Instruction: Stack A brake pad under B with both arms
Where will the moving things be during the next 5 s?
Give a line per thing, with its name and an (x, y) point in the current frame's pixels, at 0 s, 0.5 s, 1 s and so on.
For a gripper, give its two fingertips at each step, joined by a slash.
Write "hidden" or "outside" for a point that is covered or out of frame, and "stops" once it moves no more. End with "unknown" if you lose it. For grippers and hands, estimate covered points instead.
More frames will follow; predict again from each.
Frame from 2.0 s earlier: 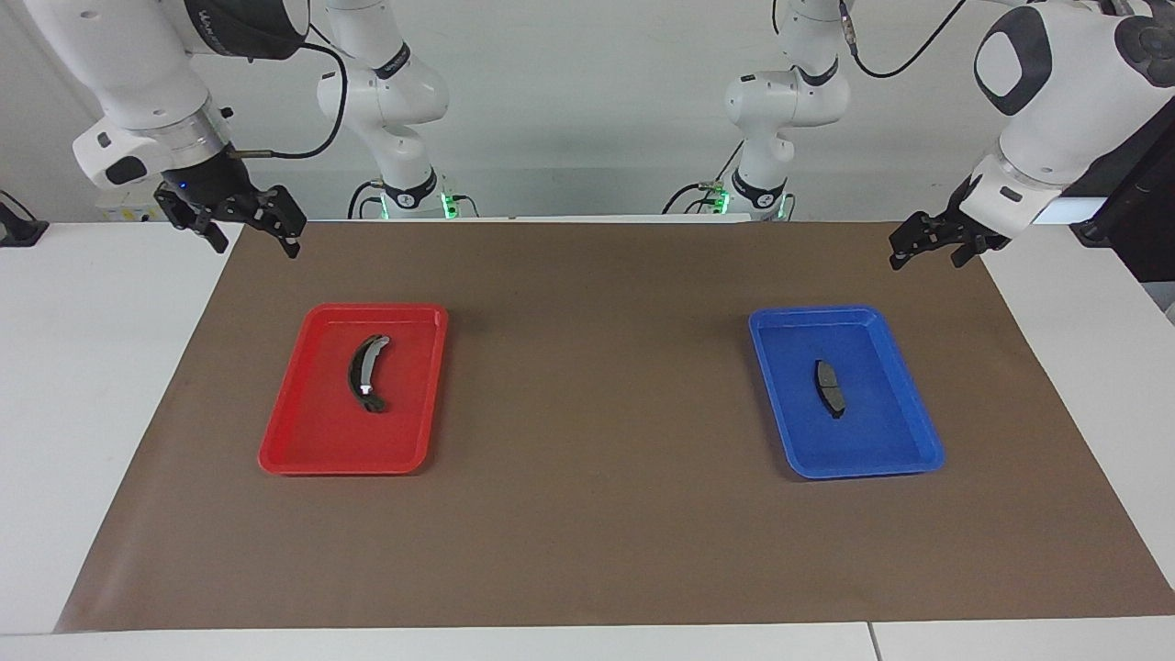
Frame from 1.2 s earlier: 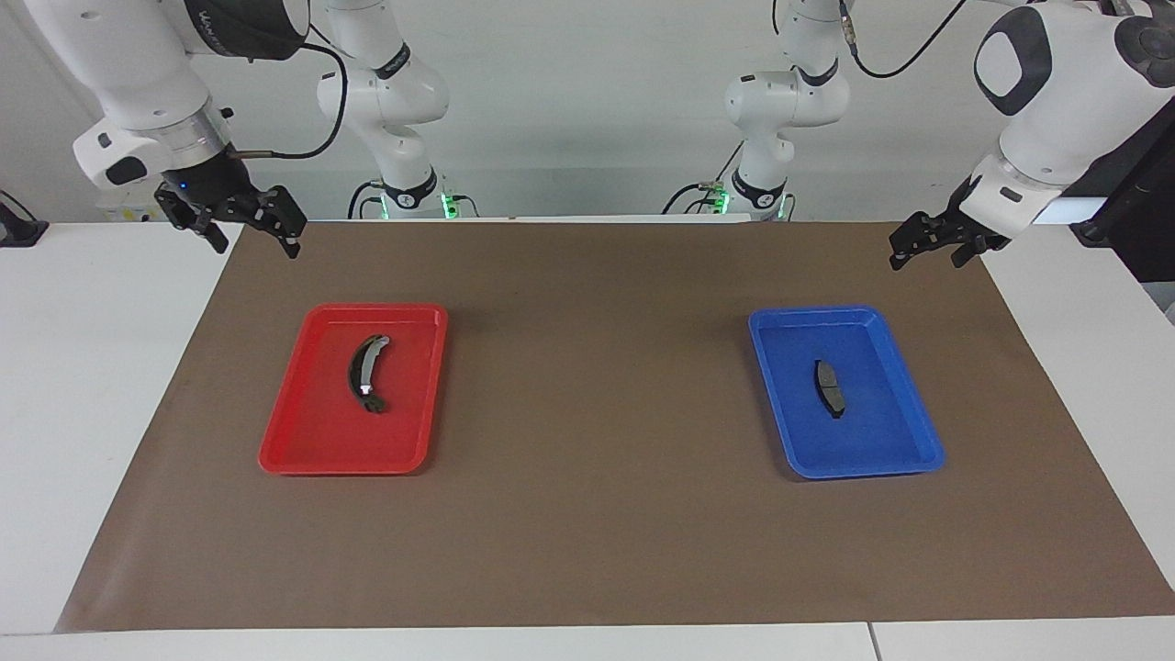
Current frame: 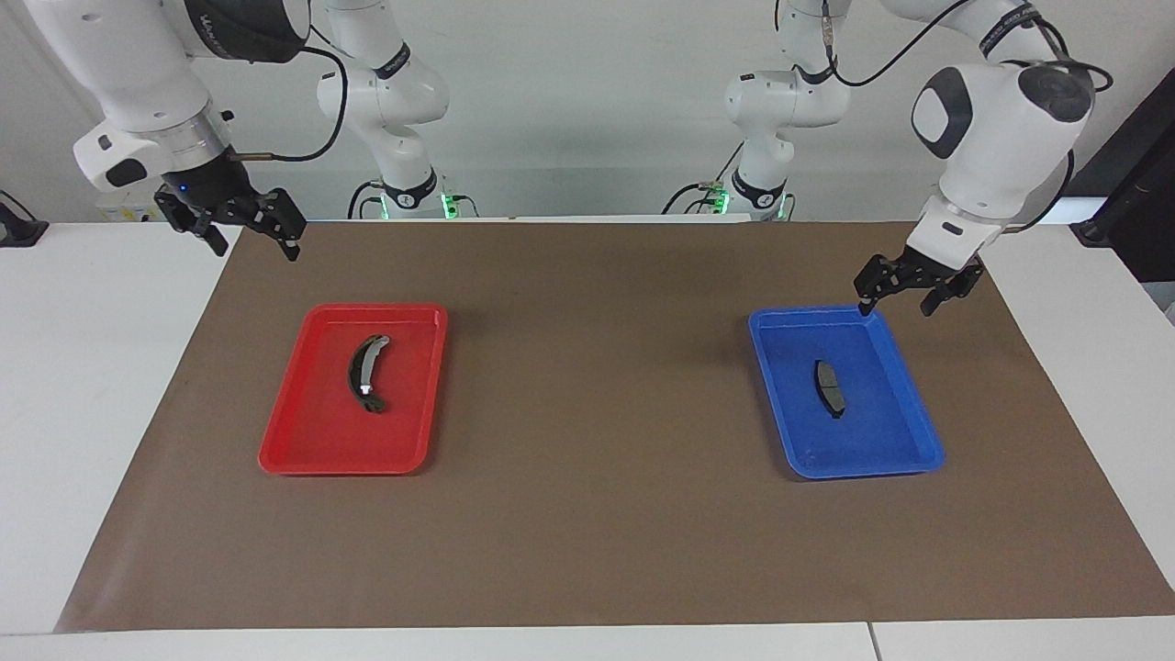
long curved brake shoe: (369, 373) (369, 373) (369, 373) (369, 373) (369, 373) (369, 373) (362, 373) (353, 369) (408, 366) (486, 365) (554, 373)
small dark brake pad: (830, 387) (830, 387) (830, 387) (830, 387) (830, 386) (822, 377) (712, 362) (619, 378) (616, 386) stops
robot's left gripper: (869, 311)/(927, 310) (838, 370)/(890, 368) (825, 390)/(874, 388) (819, 387)/(865, 385) (819, 388)/(844, 388) (824, 372)/(844, 372) (707, 357)/(727, 357) (607, 378)/(626, 377) (598, 390)/(632, 387) (702, 346)/(756, 346) (838, 290)/(897, 292)
robot's right gripper: (223, 250)/(290, 255) (251, 282)/(314, 286) (303, 346)/(358, 347) (329, 364)/(379, 363) (334, 373)/(382, 370) (345, 376)/(376, 374) (348, 376)/(370, 375) (337, 372)/(362, 368) (397, 368)/(421, 365) (459, 365)/(482, 362) (542, 373)/(565, 373)

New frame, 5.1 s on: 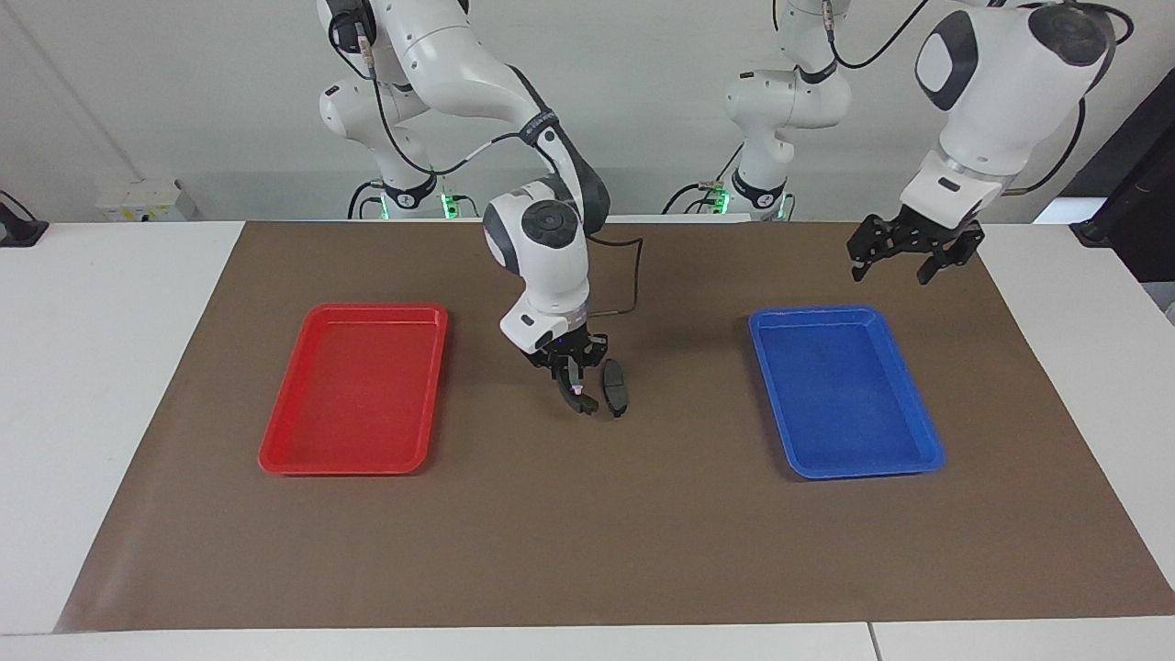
long curved brake shoe: (571, 376) (596, 376) (607, 378) stops
robot's left gripper: (864, 273)/(925, 275) (907, 240)/(970, 242) stops
robot's right gripper: (555, 377)/(578, 376) (577, 383)/(599, 382) (587, 383)/(609, 382) (594, 381)/(616, 379) (592, 383)/(614, 381) (591, 384)/(613, 382) (578, 382)/(626, 377) (518, 389)/(573, 390) (379, 339)/(437, 342) (275, 311)/(335, 317) (242, 255)/(308, 260)

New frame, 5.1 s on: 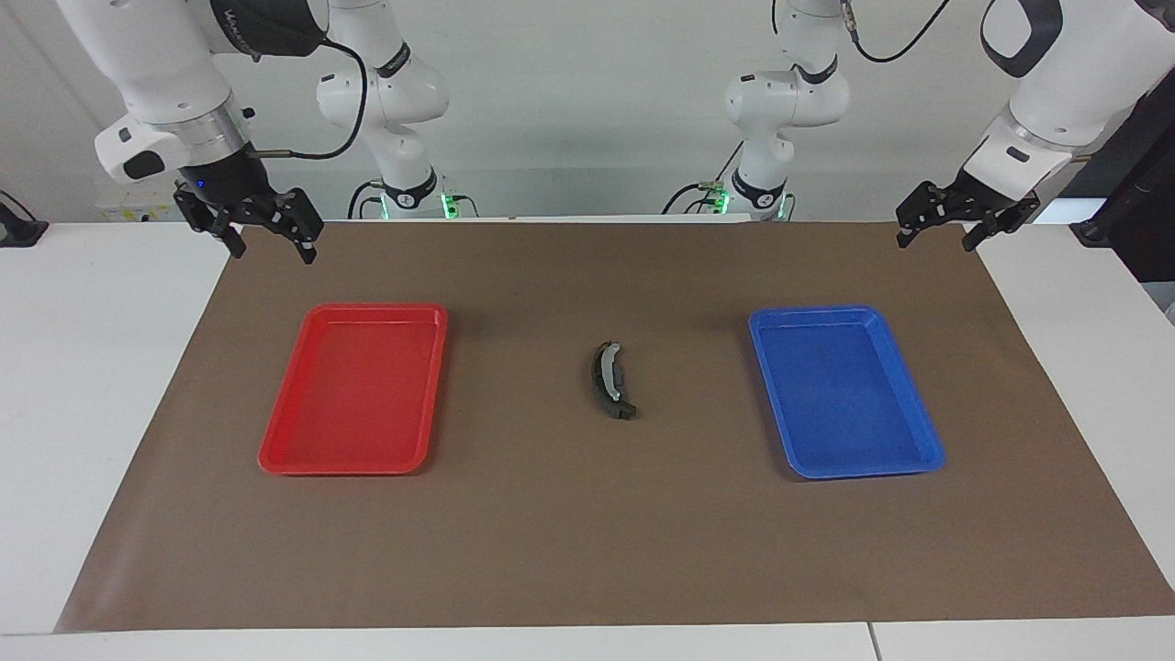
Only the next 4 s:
robot's right gripper: (240, 252)/(305, 259) (234, 248)/(299, 256) (231, 243)/(296, 251) (236, 230)/(302, 238) (240, 225)/(306, 233) (239, 227)/(304, 235) (240, 236)/(306, 244) stops

